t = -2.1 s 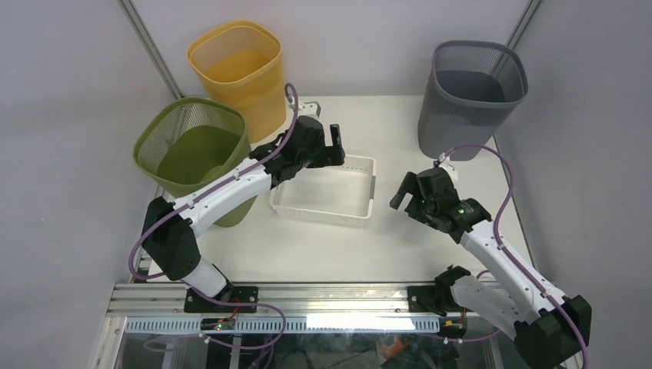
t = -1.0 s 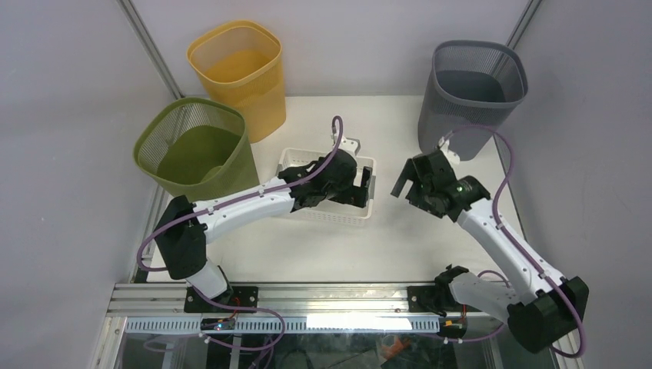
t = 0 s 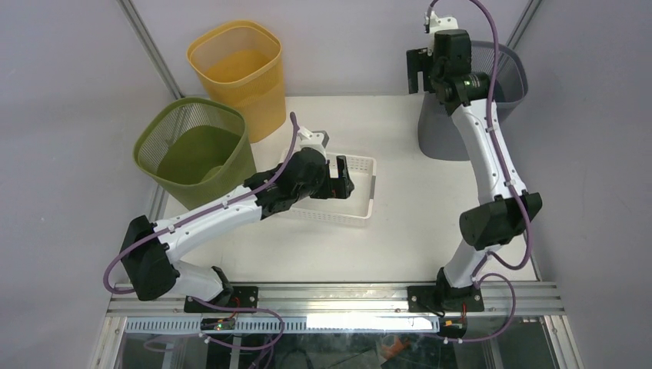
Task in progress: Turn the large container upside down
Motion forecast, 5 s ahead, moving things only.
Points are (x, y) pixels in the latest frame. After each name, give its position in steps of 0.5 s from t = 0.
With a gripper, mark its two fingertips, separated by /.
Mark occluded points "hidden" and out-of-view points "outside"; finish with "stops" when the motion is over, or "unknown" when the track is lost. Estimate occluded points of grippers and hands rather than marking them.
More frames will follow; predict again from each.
gray mesh bin: (470, 100) (470, 100) (474, 108) (464, 115) (455, 120) (451, 122) (435, 118) (373, 113) (329, 123) (344, 136) (347, 139)
white perforated basket: (325, 188) (325, 188) (325, 188) (325, 188) (325, 188) (321, 199) (319, 211) stops
robot's left gripper: (323, 185)/(352, 185) (320, 188)/(349, 187) (320, 188)/(349, 187) (324, 190)/(353, 189) (325, 191)/(354, 191) (318, 224)/(347, 226) (321, 219)/(353, 220) (308, 166)/(340, 163) (293, 147)/(324, 141) (321, 152)/(354, 148) (294, 127)/(326, 120)
robot's right gripper: (420, 80)/(454, 75) (430, 85)/(447, 84) (435, 85)/(436, 85) (425, 91)/(425, 91) (412, 107)/(427, 106) (408, 103)/(432, 102) (403, 104)/(404, 104) (356, 84)/(356, 84) (350, 101)/(350, 101) (374, 113)/(383, 122) (390, 127)/(408, 134)

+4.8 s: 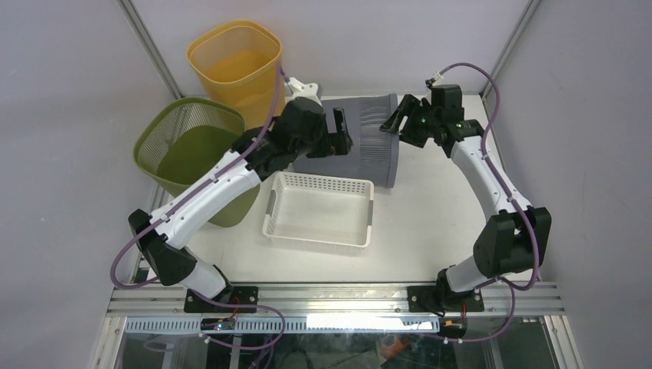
gray mesh bin: (347, 139) (347, 139) (346, 139) (351, 139) (357, 137) (357, 136) (354, 136) (354, 136) (356, 136) (364, 132) (365, 122)
robot's left gripper: (317, 144)/(350, 141) (283, 128)/(314, 119) (279, 145)/(308, 136) (291, 149)/(318, 141) (301, 146)/(326, 138) (319, 124)/(342, 115) (334, 110)/(357, 103) (286, 125)/(312, 113) (302, 131)/(325, 120) (312, 121)/(334, 109) (354, 89)/(373, 79)
robot's right gripper: (383, 127)/(399, 136) (397, 123)/(409, 126) (389, 123)/(402, 125) (397, 122)/(403, 123) (404, 124)/(408, 124) (407, 124)/(411, 126) (401, 125)/(404, 127) (401, 126)/(405, 128) (403, 127)/(406, 128) (411, 124)/(414, 126) (412, 146)/(417, 149)

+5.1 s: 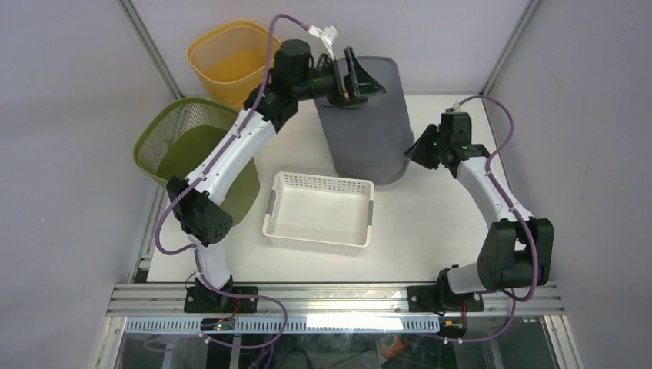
gray mesh bin: (365, 120) (380, 122) (383, 123) (426, 123) (448, 140) (449, 117) (450, 100) stops
white perforated basket: (319, 211) (319, 211) (319, 211) (319, 211) (319, 211) (319, 211) (319, 211) (319, 211) (319, 211) (337, 208) (369, 198)
robot's left gripper: (366, 97)/(384, 88) (378, 115)/(396, 107) (321, 98)/(344, 84) (389, 106)/(408, 94) (404, 118)/(422, 109) (359, 124)/(379, 121) (321, 166)/(345, 166) (308, 174)/(336, 172) (303, 173)/(331, 169) (302, 176)/(330, 172) (305, 182)/(333, 179)
robot's right gripper: (407, 152)/(412, 156) (411, 156)/(419, 162) (427, 160)/(440, 166) (434, 170)/(449, 177) (425, 183)/(440, 190) (417, 146)/(428, 156) (422, 126)/(433, 135) (374, 215)/(389, 220) (364, 212)/(378, 217) (387, 211)/(388, 211) (404, 205)/(422, 210)

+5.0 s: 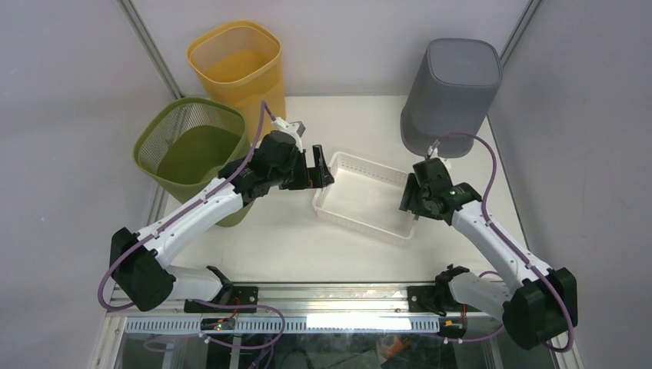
white perforated basket: (369, 198) (369, 198) (369, 198) (368, 198) (366, 183) (360, 151) (355, 176) (351, 179) (352, 182) (352, 196) (325, 183)
robot's left gripper: (305, 181)/(333, 179) (314, 185)/(344, 187) (308, 182)/(336, 184) (319, 180)/(325, 180) (320, 172)/(322, 172) (304, 143)/(306, 143) (309, 157)/(311, 157) (305, 162)/(307, 162) (308, 163)/(310, 163) (300, 151)/(323, 158) (280, 96)/(315, 100)
robot's right gripper: (404, 205)/(422, 210) (411, 195)/(428, 200) (405, 196)/(421, 201) (406, 197)/(422, 202) (404, 200)/(420, 204) (391, 175)/(404, 180) (386, 175)/(404, 172) (359, 228)/(370, 214) (364, 232)/(372, 222) (359, 230)/(359, 230) (331, 209)/(331, 209)

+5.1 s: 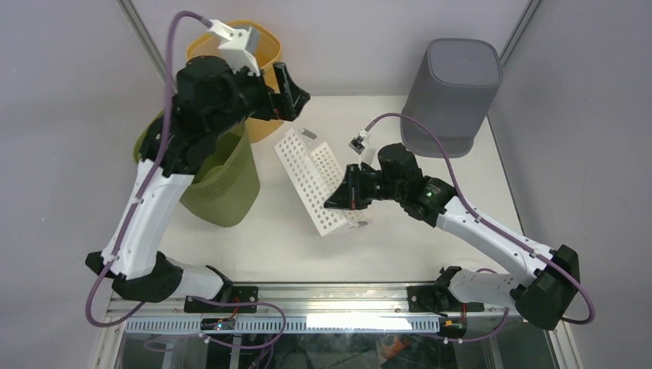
white perforated basket: (321, 180) (321, 194) (339, 191) (349, 203) (364, 202) (396, 208) (434, 215) (466, 221) (466, 221) (467, 221) (473, 221)
robot's left gripper: (274, 91)/(309, 94) (278, 98)/(312, 102) (284, 105)/(317, 108) (293, 140)/(324, 141) (308, 180)/(336, 180) (388, 198)/(410, 201) (404, 197)/(428, 200) (351, 111)/(382, 114) (223, 117)/(262, 109) (236, 144)/(260, 141) (256, 143)/(273, 141)
robot's right gripper: (325, 204)/(325, 204) (328, 201)/(328, 201) (363, 192)/(369, 206) (387, 198)/(404, 209) (407, 182)/(429, 190) (417, 172)/(440, 180) (424, 177)/(448, 186) (410, 159)/(430, 164) (392, 164)/(411, 170) (393, 199)/(416, 207) (425, 212)/(449, 224)

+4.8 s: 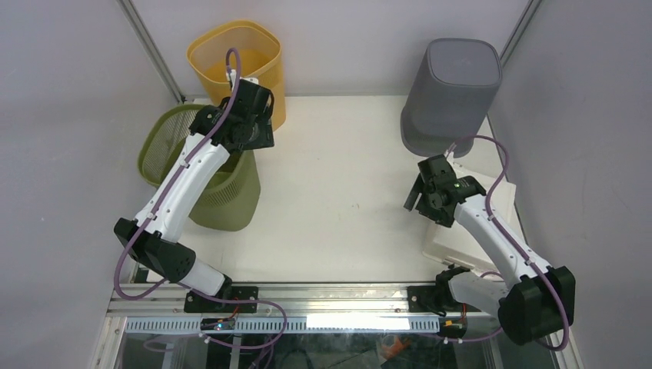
green mesh bin: (202, 166) (208, 165) (219, 171) (302, 168) (352, 174) (376, 186) (378, 190) (373, 189) (366, 186) stops
robot's left gripper: (248, 144)/(265, 142) (264, 145)/(287, 143) (265, 143)/(267, 143) (315, 127)/(316, 127) (351, 136)/(352, 135) (349, 144)/(354, 142) (325, 145)/(352, 142) (301, 146)/(330, 146) (292, 155)/(322, 155) (296, 155)/(325, 155) (300, 152)/(329, 153)
robot's right gripper: (412, 208)/(436, 219) (424, 205)/(448, 218) (409, 186)/(431, 198) (406, 181)/(430, 192) (406, 157)/(428, 168) (422, 162)/(447, 175) (424, 181)/(450, 195) (413, 186)/(433, 199) (417, 189)/(428, 196) (423, 164)/(426, 166) (420, 166)/(433, 175)

